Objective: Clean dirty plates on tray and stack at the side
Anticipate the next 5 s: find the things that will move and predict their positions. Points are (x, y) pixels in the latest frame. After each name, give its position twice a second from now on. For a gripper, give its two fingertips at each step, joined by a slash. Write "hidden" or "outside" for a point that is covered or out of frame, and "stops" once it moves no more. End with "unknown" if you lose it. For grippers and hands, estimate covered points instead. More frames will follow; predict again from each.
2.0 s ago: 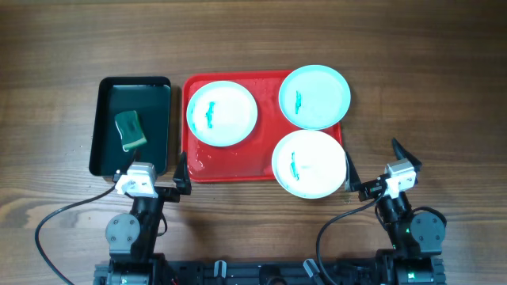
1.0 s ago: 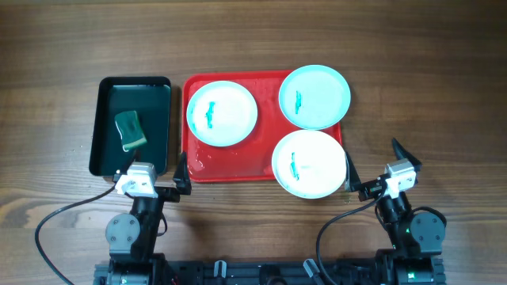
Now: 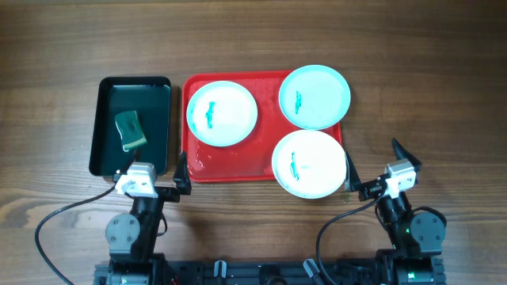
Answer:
robot's left gripper: (140, 149)/(182, 152) (140, 149)/(182, 152) (140, 149)/(182, 152) (140, 149)/(182, 152) (140, 149)/(182, 152) (140, 149)/(182, 152) (140, 149)/(182, 152) (140, 149)/(182, 152) (128, 152)/(171, 150) (103, 141)/(153, 134) (117, 122)/(161, 110)
robot's right gripper: (347, 152)/(391, 139) (347, 152)/(390, 139) (347, 152)/(391, 139) (347, 152)/(390, 139) (347, 152)/(390, 139) (347, 152)/(391, 139) (347, 152)/(391, 139) (347, 152)/(391, 139) (350, 148)/(395, 135) (341, 113)/(382, 92) (320, 79)/(349, 68)

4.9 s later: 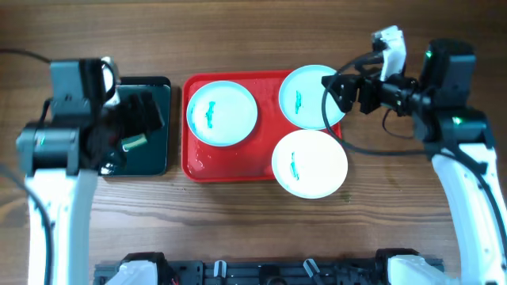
green and yellow sponge: (131, 131) (131, 131) (131, 131) (131, 131) (131, 131) (131, 131) (131, 131) (131, 131) (131, 131) (133, 135) (178, 121)
light blue plate: (222, 113) (222, 113) (222, 113) (222, 113) (222, 113) (223, 114) (227, 118) (229, 119) (230, 120) (231, 120) (232, 126)
robot's left gripper: (110, 120)/(156, 107) (122, 130)/(163, 114) (102, 135)/(137, 113) (99, 128)/(132, 107) (99, 126)/(132, 105) (102, 124)/(134, 103) (105, 124)/(134, 105) (121, 131)/(139, 119) (126, 131)/(137, 125) (133, 133)/(133, 133) (163, 109)/(163, 109)
robot's right gripper: (322, 80)/(353, 66) (292, 89)/(323, 79) (282, 80)/(311, 76) (279, 84)/(293, 83) (255, 100)/(264, 97) (255, 106)/(259, 105) (259, 106)/(259, 106) (260, 107)/(261, 107) (261, 107)/(262, 107) (262, 108)/(262, 108) (264, 116)/(264, 116)

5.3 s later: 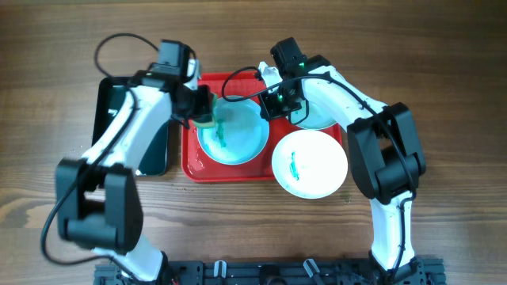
green and yellow sponge: (205, 112) (219, 131) (216, 130) (214, 129) (215, 130) (221, 133) (222, 127) (226, 128) (214, 134) (218, 137) (230, 138)
robot's left gripper: (204, 108)/(204, 108) (220, 127)/(220, 127) (215, 113)/(215, 113) (206, 121)/(206, 121) (219, 129)/(219, 129) (213, 128)/(213, 128) (219, 127)/(219, 127) (223, 110)/(223, 110) (232, 134)/(232, 134) (206, 123)/(206, 123) (231, 127)/(231, 127)
robot's right gripper: (263, 115)/(263, 115) (261, 112)/(262, 112) (258, 105)/(258, 105) (261, 121)/(266, 120) (260, 114)/(260, 114) (260, 114)/(260, 114) (264, 118)/(264, 118) stops

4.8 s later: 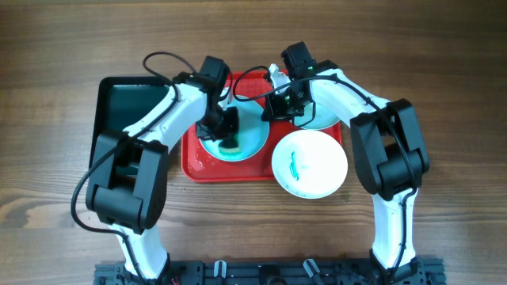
green and yellow sponge: (229, 138) (231, 138) (235, 124) (236, 124) (193, 92) (187, 101) (185, 101) (196, 100) (206, 99) stops
light blue plate: (234, 128) (233, 130) (235, 125) (237, 125) (239, 124) (255, 105) (253, 82) (304, 79) (354, 76) (391, 115) (391, 116)
robot's left gripper: (230, 137)/(230, 137) (228, 136)/(228, 136) (228, 121)/(228, 121) (227, 132)/(227, 132) (191, 92)/(191, 92) (184, 98)/(184, 98) (183, 96)/(183, 96) (183, 95)/(183, 95) (197, 95)/(197, 95) (203, 94)/(203, 94) (201, 94)/(201, 94)
robot's right gripper: (264, 119)/(264, 119) (264, 120)/(264, 120) (265, 119)/(266, 119) (267, 119)/(267, 119) (271, 118)/(272, 118) (285, 87)/(285, 87) (275, 83)/(275, 83) (278, 96)/(279, 96) (371, 84)/(371, 84) (419, 131)/(422, 134) (356, 82)/(373, 86)

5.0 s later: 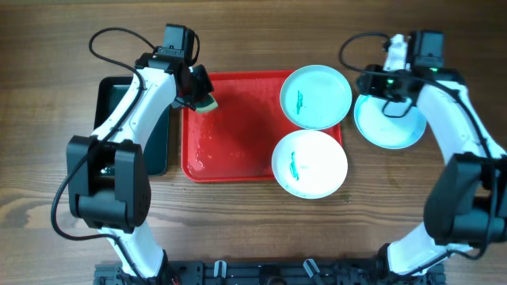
green and yellow sponge: (206, 100) (206, 100) (204, 99) (199, 100) (205, 109) (211, 118) (219, 123) (227, 113) (223, 111) (228, 124) (212, 105)
mint green plate: (316, 97) (316, 97) (300, 100) (243, 112) (237, 114) (232, 116) (228, 117) (229, 117) (228, 119) (228, 122) (232, 122)
robot's left gripper: (201, 94)/(201, 94) (201, 94)/(201, 94) (201, 93)/(201, 93) (198, 94)/(198, 94) (204, 112)/(204, 112) (229, 122)/(229, 122) (202, 122)/(202, 122) (226, 108)/(226, 108) (248, 115)/(248, 115) (217, 128)/(217, 128) (209, 105)/(209, 105)
robot's right gripper: (356, 82)/(373, 86) (343, 88)/(353, 90) (334, 89)/(334, 89) (271, 115)/(271, 115) (261, 112)/(261, 112) (261, 112)/(261, 112) (259, 113)/(260, 113) stops

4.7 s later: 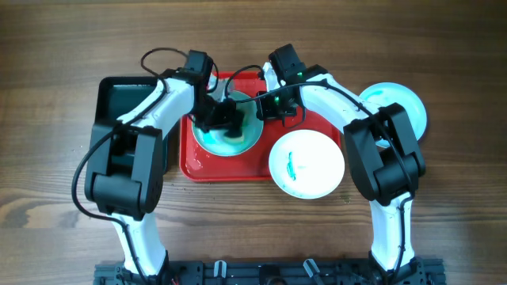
green and yellow sponge: (234, 129) (196, 88) (192, 87) (197, 96) (199, 96) (201, 96) (204, 97) (204, 97) (204, 97) (209, 96) (218, 99)
mint green plate: (227, 123) (235, 121) (254, 99) (276, 71) (323, 71) (358, 91) (391, 116) stops
white plate: (307, 164) (307, 164) (307, 164) (307, 164) (307, 164) (307, 164) (307, 164) (307, 164) (294, 142) (264, 116) (248, 117)
robot's left gripper: (236, 127)/(236, 127) (190, 71)/(190, 71) (193, 89)/(193, 89) (194, 89)/(194, 89) (194, 89)/(194, 89) (200, 90)/(200, 90) (200, 90)/(200, 90) (200, 90)/(200, 90) (200, 90)/(200, 90) (200, 89)/(200, 89) (216, 91)/(216, 91)
robot's right gripper: (259, 116)/(259, 116) (262, 119)/(262, 119) (309, 79)/(309, 79) (299, 75)/(299, 74) (354, 74)/(354, 74) (431, 116)/(431, 116) (371, 110)/(392, 122) (337, 168)/(348, 171) (339, 163)/(339, 163) (296, 126)/(296, 126) (281, 112)/(286, 112)

